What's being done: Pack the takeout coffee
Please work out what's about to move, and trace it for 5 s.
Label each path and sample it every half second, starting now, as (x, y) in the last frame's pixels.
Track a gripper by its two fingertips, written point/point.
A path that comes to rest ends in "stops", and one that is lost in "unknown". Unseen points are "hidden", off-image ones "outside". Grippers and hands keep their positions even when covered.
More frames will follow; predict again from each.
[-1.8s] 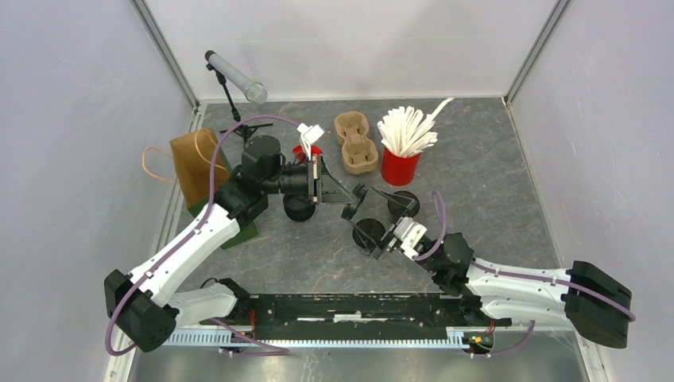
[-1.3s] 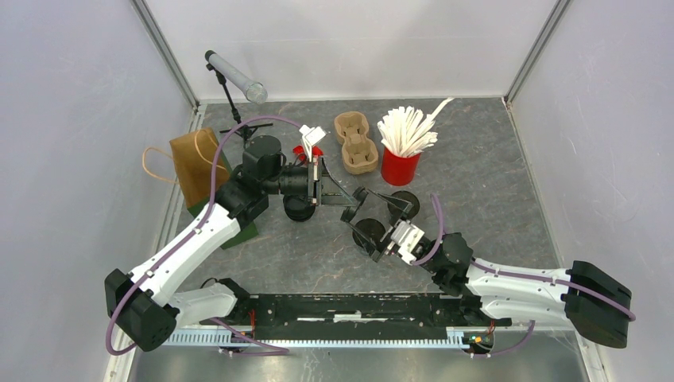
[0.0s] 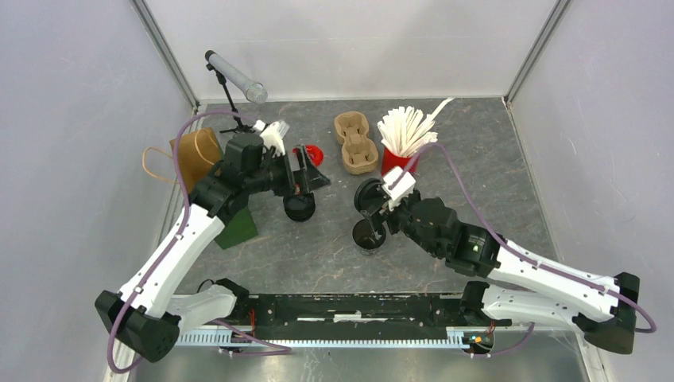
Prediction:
black plastic lid: (370, 196) (366, 232) stops
robot's left gripper: (306, 185)/(329, 182) (293, 214)/(314, 217) (290, 215)/(308, 224) (289, 214)/(308, 223) (290, 214)/(309, 222) (290, 214)/(309, 222) (290, 214)/(309, 222) (290, 214)/(309, 223) (290, 214)/(309, 222) (300, 216)/(319, 220) (326, 213)/(347, 219)
robot's right gripper: (363, 210)/(386, 190) (371, 237)/(388, 213) (364, 241)/(379, 217) (367, 242)/(382, 218) (367, 244)/(381, 221) (367, 243)/(381, 219) (366, 245)/(381, 221) (365, 246)/(380, 220) (365, 242)/(382, 216) (377, 231)/(390, 214) (378, 223)/(382, 219)

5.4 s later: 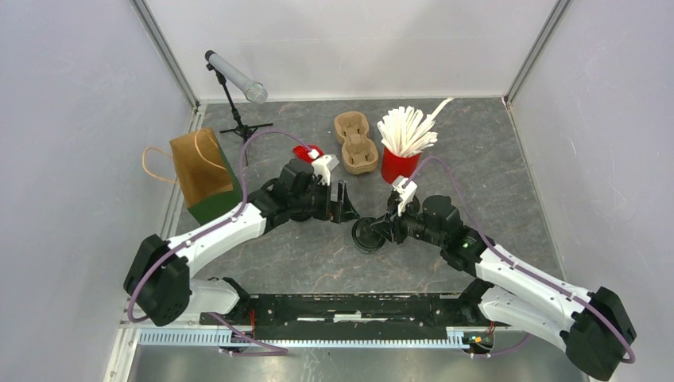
black plastic lid: (368, 233) (366, 233) (364, 236) (361, 240) (359, 241) (359, 243) (358, 245) stops
dark coffee cup: (369, 235) (368, 235) (365, 237) (362, 241) (360, 242) (359, 244) (358, 245) stops
robot's left gripper: (339, 212)/(358, 217) (349, 219)/(364, 223) (348, 222)/(365, 226) (340, 225)/(357, 228) (335, 226)/(353, 228) (332, 239)/(351, 238) (342, 243)/(360, 240) (346, 242)/(358, 240) (344, 239)/(359, 238) (328, 241)/(350, 238) (335, 261)/(353, 251)
robot's right gripper: (371, 225)/(374, 222) (373, 229)/(375, 227) (371, 232)/(373, 230) (370, 235)/(372, 231) (368, 239)/(371, 234) (367, 241)/(370, 236) (364, 242)/(367, 237) (362, 244)/(365, 238) (359, 251)/(363, 242) stops

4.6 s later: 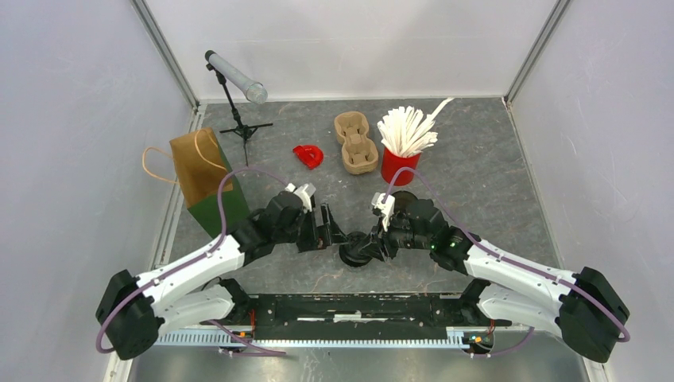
black plastic lid: (356, 249) (356, 249) (358, 248) (361, 246) (365, 245) (366, 245) (366, 245) stops
dark coffee cup: (356, 249) (356, 249) (358, 248) (361, 247) (365, 246) (366, 246) (366, 246) stops
robot's left gripper: (327, 245)/(348, 240) (340, 261)/(357, 250) (345, 259)/(357, 251) (348, 254)/(359, 248) (349, 249)/(359, 243) (350, 248)/(358, 244) (351, 248)/(359, 244) stops
robot's right gripper: (359, 251)/(363, 242) (359, 251)/(363, 242) (359, 250)/(363, 241) (358, 251)/(362, 242) (359, 254)/(365, 240) (367, 242)/(383, 226) (370, 245)/(390, 234) (370, 246)/(382, 240) (370, 245)/(386, 237) (373, 231)/(388, 221) (373, 236)/(383, 225)

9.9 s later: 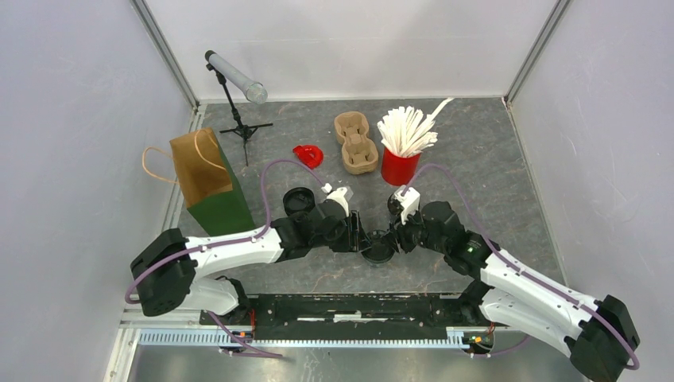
robot's right gripper: (381, 237)/(387, 231) (380, 238)/(385, 233) (382, 240)/(393, 231) (385, 242)/(396, 234) (388, 244)/(398, 239) stops

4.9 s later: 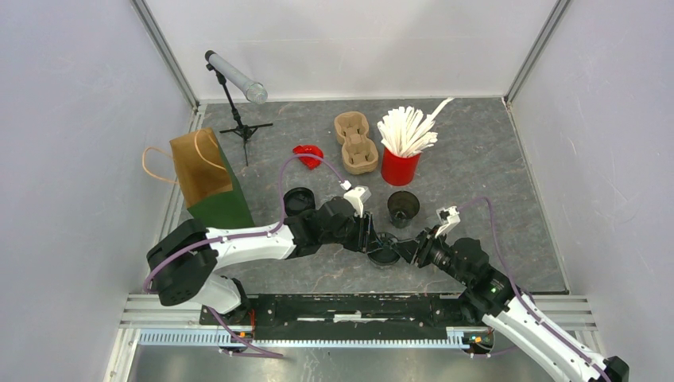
robot's right gripper: (391, 246)/(397, 244) (392, 247)/(396, 246) (391, 246)/(395, 245) (386, 242)/(389, 241) (383, 242)/(388, 240) (392, 239)/(401, 234) (392, 237)/(396, 235) (391, 228)/(397, 224) (391, 232)/(393, 230) stops

